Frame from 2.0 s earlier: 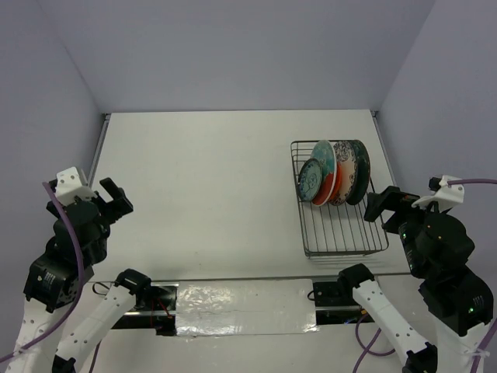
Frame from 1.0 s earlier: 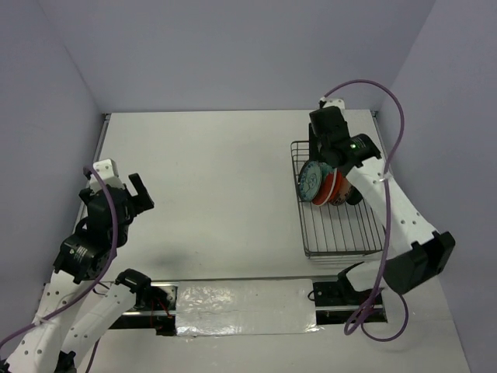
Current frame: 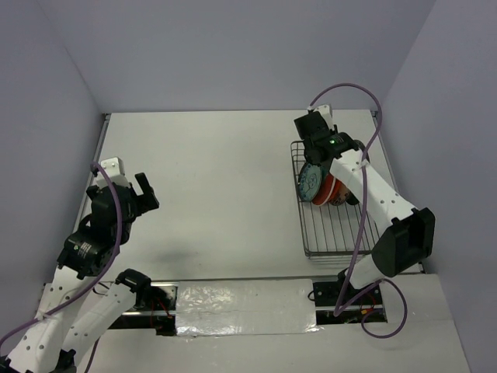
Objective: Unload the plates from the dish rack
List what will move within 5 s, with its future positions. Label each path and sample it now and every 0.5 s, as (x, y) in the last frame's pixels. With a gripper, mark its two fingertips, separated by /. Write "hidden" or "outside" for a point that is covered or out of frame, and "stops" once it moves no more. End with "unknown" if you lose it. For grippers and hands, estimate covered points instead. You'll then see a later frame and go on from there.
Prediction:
red and teal flower plate: (324, 173) (321, 172) (324, 163) (320, 152) (266, 184) (232, 191) (208, 184) (195, 152) (199, 153) (196, 157) (196, 157)
robot's left gripper: (122, 195)/(152, 187) (124, 195)/(154, 188) (124, 195)/(154, 188) (129, 195)/(159, 189) (187, 169)/(206, 176) (201, 181)/(210, 186) (189, 186)/(190, 186) (178, 154)/(178, 153) (176, 159)/(185, 150) (156, 176)/(172, 159) (127, 176)/(151, 163)
robot's right gripper: (330, 156)/(338, 155) (332, 158)/(332, 158) (334, 155)/(334, 155) (352, 122)/(352, 122) (290, 168)/(290, 168) (261, 166)/(261, 166) (281, 143)/(305, 140) (306, 155)/(333, 154) (300, 163)/(327, 160) (309, 163)/(338, 160) (343, 159)/(365, 157)

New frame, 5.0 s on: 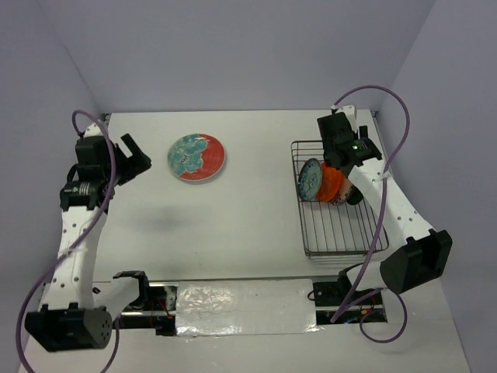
white plate with dark floral rim: (342, 173) (342, 173) (341, 171) (343, 167) hidden (248, 178) (232, 186) (204, 160) (190, 148) (193, 153) (196, 154)
robot's left gripper: (125, 173)/(149, 159) (139, 200)/(164, 190) (143, 198)/(168, 190) (145, 198)/(169, 190) (153, 196)/(176, 190) (187, 164)/(200, 169) (200, 174)/(203, 176) (179, 167)/(179, 167) (170, 149)/(170, 149) (170, 162)/(179, 151) (173, 169)/(190, 154)
robot's right gripper: (341, 159)/(364, 157) (349, 165)/(361, 164) (358, 166)/(359, 165) (363, 155)/(363, 155) (386, 128)/(387, 128) (288, 152)/(288, 152) (256, 161)/(256, 161) (274, 143)/(298, 141) (298, 162)/(325, 160) (300, 166)/(327, 163) (300, 172)/(328, 168)

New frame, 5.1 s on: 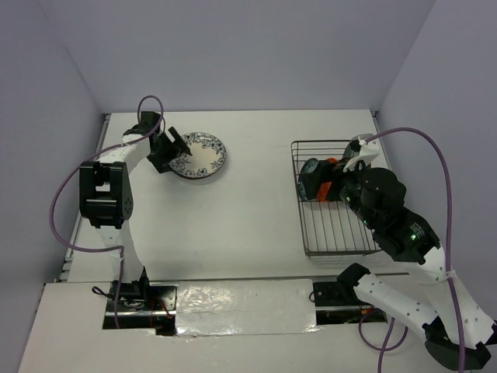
large dark teal plate: (356, 172) (356, 172) (356, 172) (357, 171) (357, 170) (358, 159) (345, 129) (293, 116) (234, 177) (195, 167) (191, 152)
robot's left gripper: (172, 169)/(189, 155) (154, 169)/(175, 156) (161, 185)/(188, 180) (160, 203)/(186, 201) (160, 201)/(187, 200) (160, 201)/(187, 200) (161, 201)/(188, 200) (194, 164)/(212, 168) (197, 168)/(205, 170) (177, 170)/(177, 170) (170, 147)/(170, 147)
robot's right gripper: (301, 173)/(329, 169) (310, 165)/(341, 163) (362, 158)/(384, 159) (370, 162)/(370, 162) (370, 161)/(370, 161) (366, 153)/(366, 153) (374, 121)/(375, 121) (311, 108)/(311, 108) (250, 164)/(251, 164) (274, 147)/(295, 144) (290, 160)/(313, 154)

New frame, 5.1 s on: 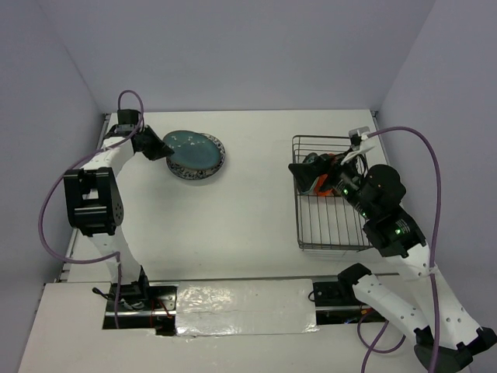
small blue patterned plate: (308, 173) (308, 173) (308, 173) (308, 173) (308, 173) (308, 173) (309, 171) (300, 162) (265, 161) (223, 213) (225, 218)
robot's left gripper: (171, 151)/(172, 151) (170, 165)/(184, 150) (168, 169)/(187, 155) (143, 155)/(166, 140) (141, 198)/(167, 191) (143, 196)/(170, 190) (144, 196)/(171, 191) (144, 196)/(171, 191) (133, 196)/(161, 188) stops
robot's right gripper: (291, 163)/(314, 157) (290, 169)/(313, 163) (295, 168)/(321, 165) (300, 158)/(328, 160) (317, 158)/(331, 158) (319, 164)/(321, 163) (320, 163)/(320, 163) (321, 138)/(322, 138) (268, 158)/(269, 158) (234, 200)/(235, 200) (230, 199)/(250, 193)

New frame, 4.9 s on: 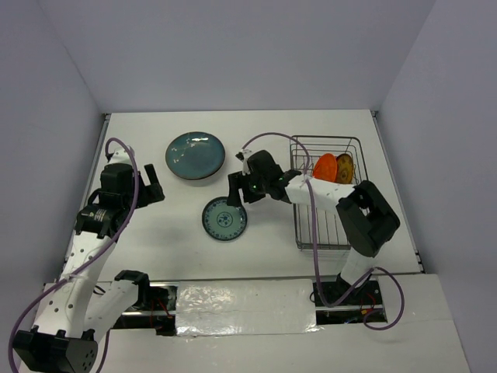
small orange plate: (325, 175) (325, 175) (325, 175) (325, 175) (325, 170) (311, 147) (237, 198) (228, 212) (225, 212) (225, 218) (225, 218)
robot's right gripper: (227, 203)/(243, 198) (292, 158)/(318, 157) (336, 167)/(348, 166) (335, 169)/(341, 169) (340, 168)/(340, 168) (330, 135)/(330, 135) (252, 195)/(252, 195) (240, 209)/(240, 209) (236, 200)/(240, 199) (251, 180)/(275, 175) (341, 160)/(366, 162)

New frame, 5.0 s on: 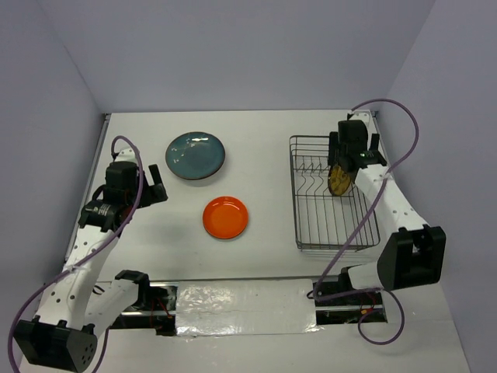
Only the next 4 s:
small yellow patterned plate: (341, 175) (341, 174) (344, 169) (320, 163) (242, 178) (227, 213) stops
robot's left gripper: (136, 196)/(163, 189) (138, 196)/(165, 189) (138, 196)/(165, 189) (137, 196)/(164, 189) (130, 195)/(158, 188) (131, 195)/(159, 188) (129, 196)/(157, 188) (103, 199)/(132, 185) unknown
robot's right gripper: (339, 159)/(366, 160) (350, 171)/(355, 171) (350, 167)/(350, 167) (338, 129)/(339, 129) (248, 186)/(249, 185) (237, 206)/(239, 205) (234, 191)/(255, 184) (332, 175)/(363, 177) unknown

